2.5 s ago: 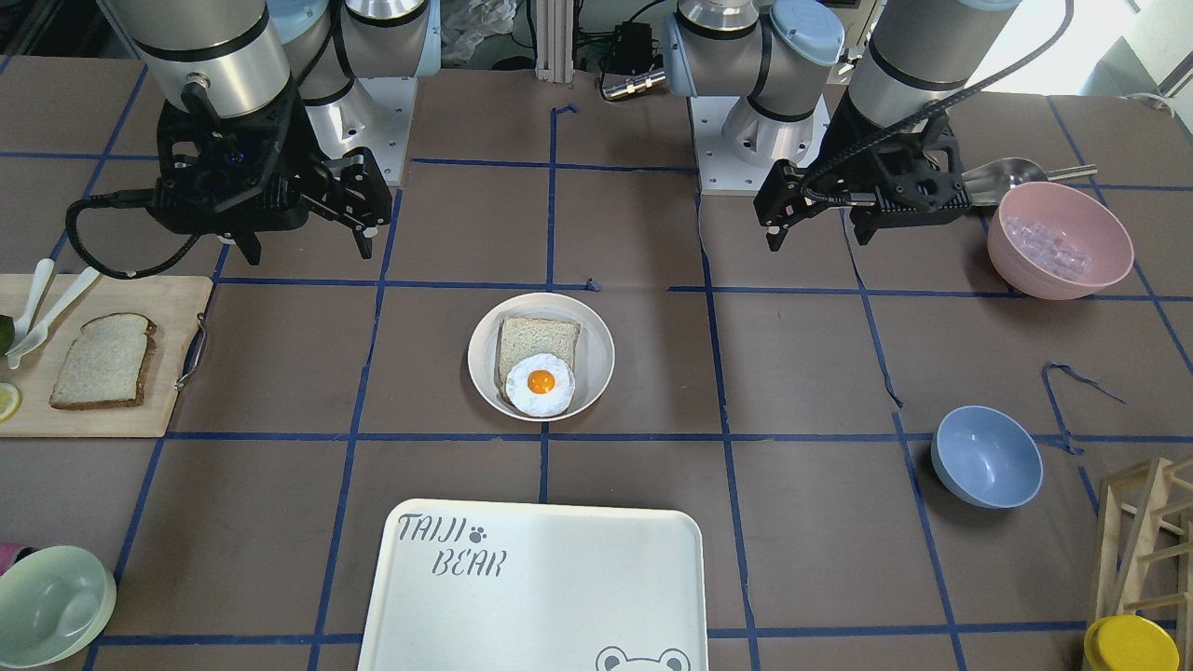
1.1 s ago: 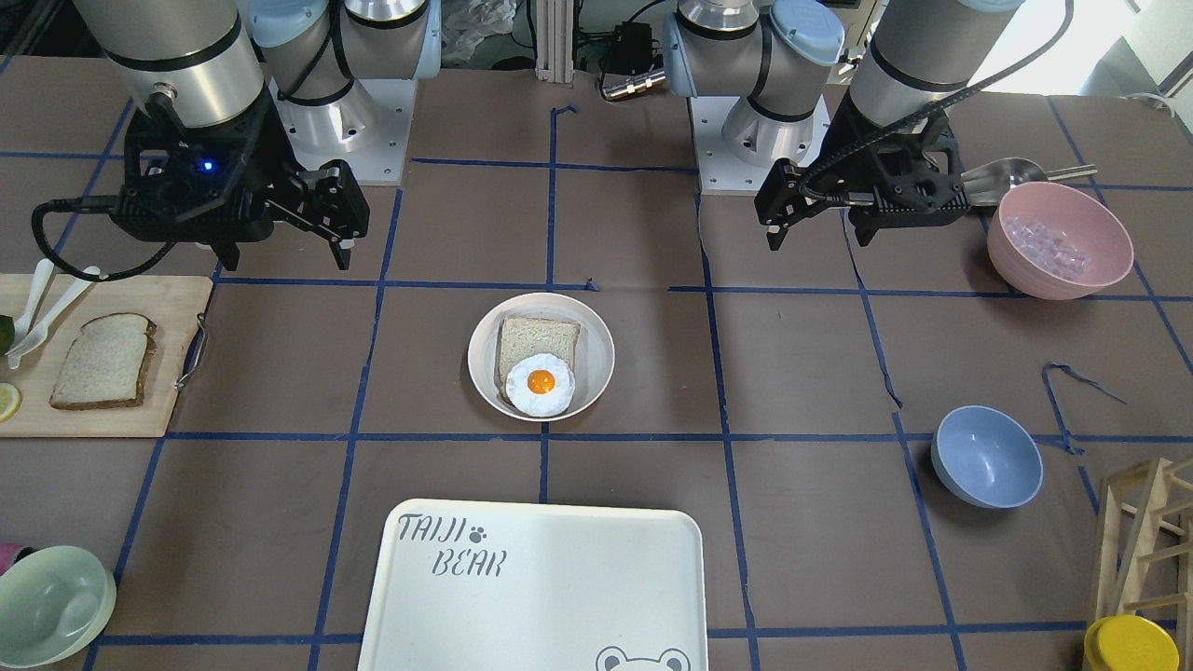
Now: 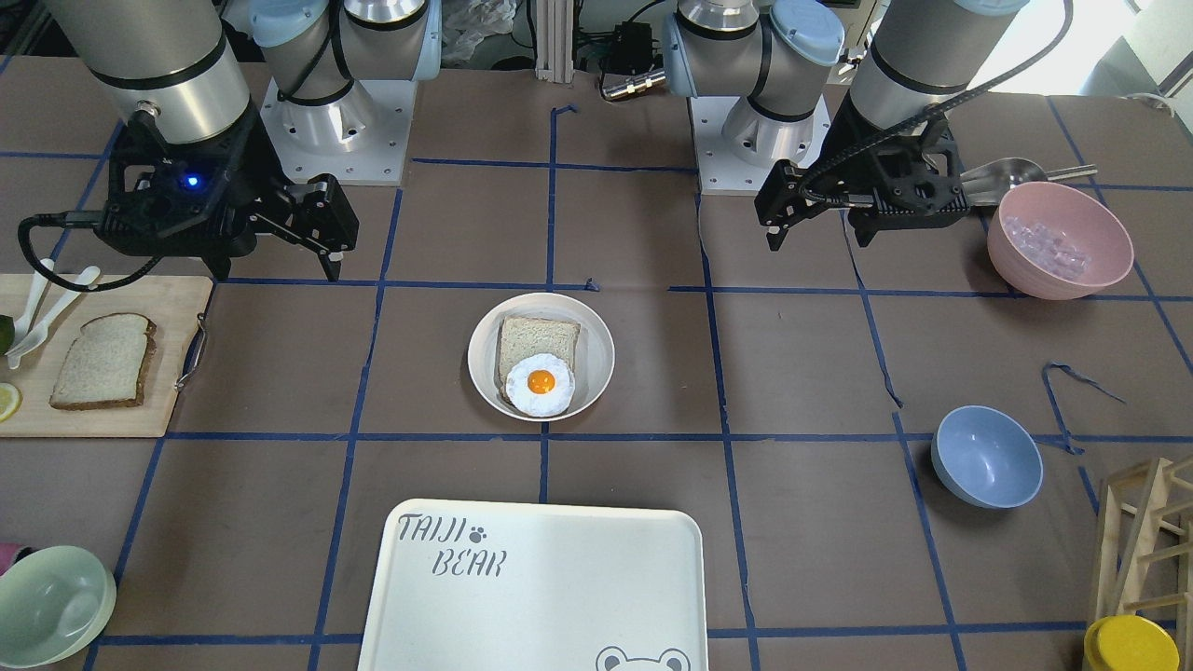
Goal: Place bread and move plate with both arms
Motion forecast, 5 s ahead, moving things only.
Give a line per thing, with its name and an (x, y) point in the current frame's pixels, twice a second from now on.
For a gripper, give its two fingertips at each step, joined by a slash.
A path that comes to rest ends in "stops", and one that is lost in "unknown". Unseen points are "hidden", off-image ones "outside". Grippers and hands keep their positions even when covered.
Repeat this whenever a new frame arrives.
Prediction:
bread slice with brown crust: (104, 360) (104, 360) (104, 360) (104, 360) (104, 360) (104, 360) (103, 360) (102, 360) (96, 360) (85, 361) (73, 362)
robot's right gripper: (332, 273)/(231, 273) (326, 271)/(225, 270) (309, 277)/(209, 273) (204, 308)/(114, 295) (159, 341)/(77, 321) (174, 363)/(96, 350) (163, 361)/(84, 347) (159, 360)/(82, 345) (145, 354)/(77, 340) (137, 352)/(92, 343) (118, 349)/(111, 347)

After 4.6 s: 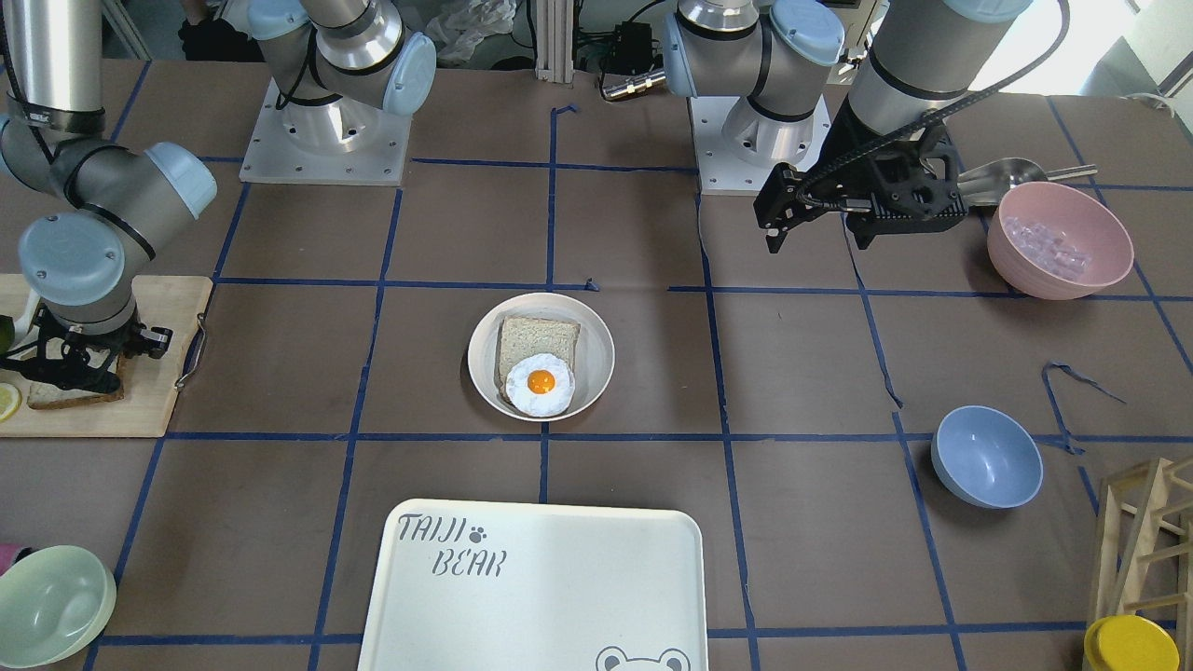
bread slice with brown crust: (82, 362) (70, 362) (58, 364) (46, 367) (35, 380) (67, 386) (236, 361) (406, 337) (479, 347) (503, 355) (514, 355)
robot's right gripper: (135, 352)/(95, 343) (116, 349)/(110, 348) (95, 342)/(93, 342) (87, 340)/(86, 340) (70, 349)/(68, 348) (71, 339)/(69, 339) (231, 319)/(229, 318) (436, 282)/(435, 281) (511, 308)/(510, 308) (524, 312)/(523, 312) (539, 314)/(538, 314)

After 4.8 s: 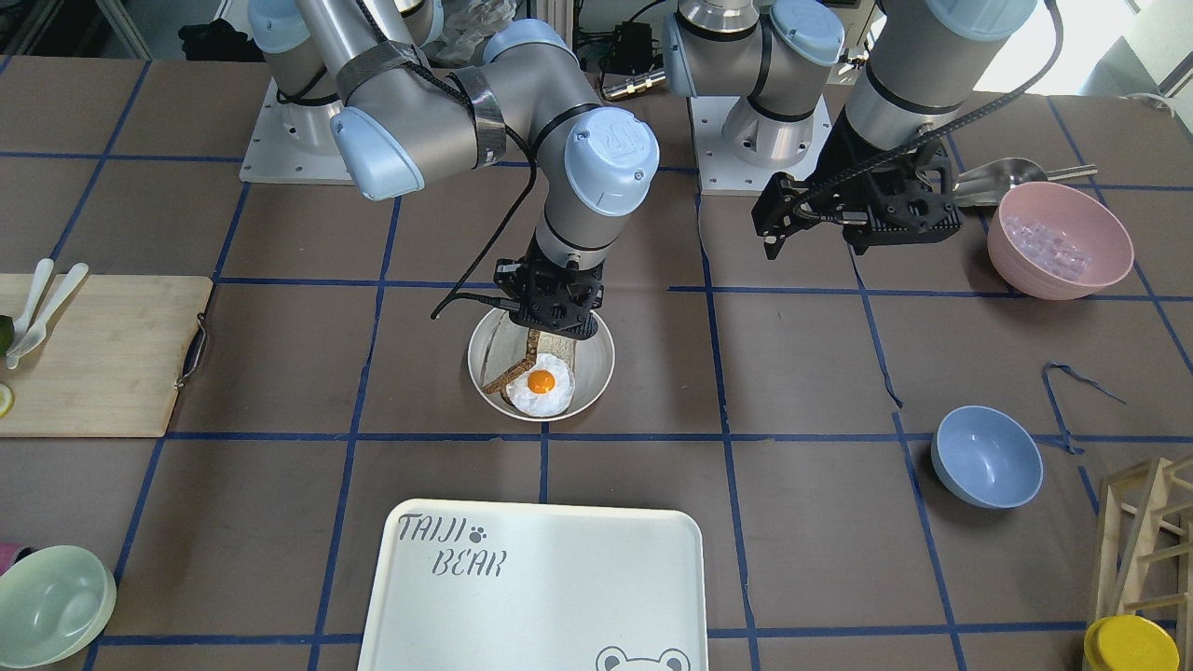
bread slice with brown crust: (511, 354) (519, 355) (526, 357) (534, 358) (535, 355) (535, 354) (535, 354) (535, 354) (535, 354) (535, 354) (537, 365)
robot's left gripper: (851, 249)/(771, 253) (849, 251)/(770, 255) (848, 252)/(769, 256) (844, 253)/(766, 257) (837, 272)/(761, 277) (793, 344)/(722, 348) (700, 367)/(652, 367) (655, 373)/(617, 369) (642, 370)/(605, 363) (629, 365)/(601, 359) (615, 364)/(613, 364)
robot's right gripper: (533, 313)/(533, 312) (542, 313)/(541, 313) (563, 323)/(535, 317) (545, 332)/(472, 325) (410, 302)/(320, 303) (353, 273)/(255, 276) (341, 252)/(238, 256) stops

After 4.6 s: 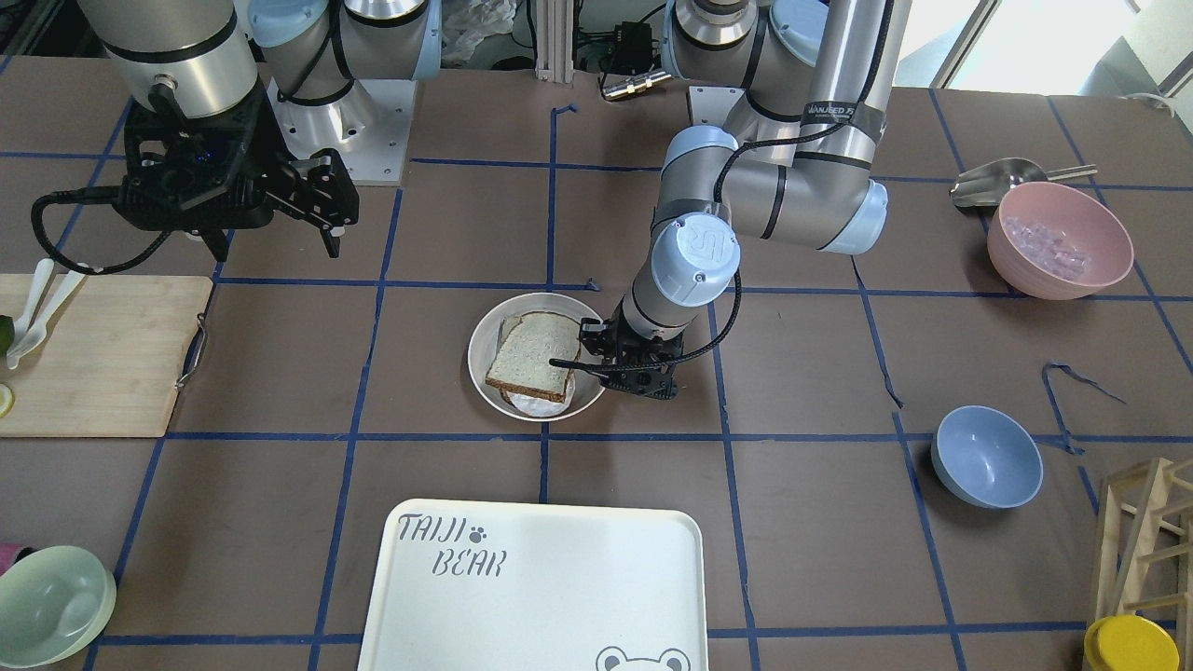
bread slice with brown crust: (535, 354) (538, 368) (540, 382) (543, 411) (546, 498) (545, 559) (539, 595) (537, 612) stops
round white plate: (541, 356) (545, 371) (550, 385) (555, 415) (559, 502) (557, 562) (550, 595) (546, 610) stops
bread slice with fried egg: (539, 363) (542, 378) (545, 393) (549, 422) (552, 511) (550, 570) (543, 603) (541, 617) stops
robot's left gripper: (624, 364)/(604, 359) (615, 366)/(613, 366) (614, 371)/(612, 370) (642, 401)/(640, 401) (653, 482)/(651, 481) (647, 568)/(644, 568) (637, 595)/(635, 595) (652, 597)/(618, 598) (717, 566)/(640, 565) (812, 446)/(724, 446) (835, 328)/(747, 325)

